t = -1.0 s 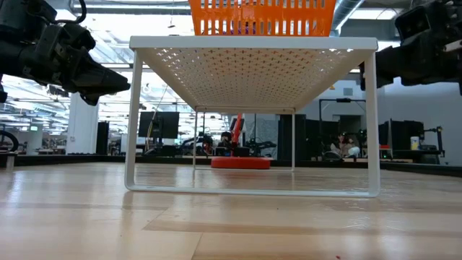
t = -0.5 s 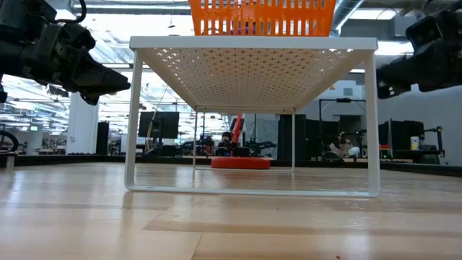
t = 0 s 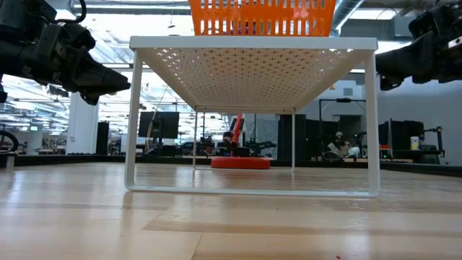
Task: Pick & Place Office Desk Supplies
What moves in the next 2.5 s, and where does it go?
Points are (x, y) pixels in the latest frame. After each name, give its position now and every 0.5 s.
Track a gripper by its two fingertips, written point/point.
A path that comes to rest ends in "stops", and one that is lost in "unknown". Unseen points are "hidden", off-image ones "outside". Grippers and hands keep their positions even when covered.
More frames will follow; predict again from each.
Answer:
robot's right gripper: (370, 57)/(365, 60) (364, 70)/(360, 73) stops

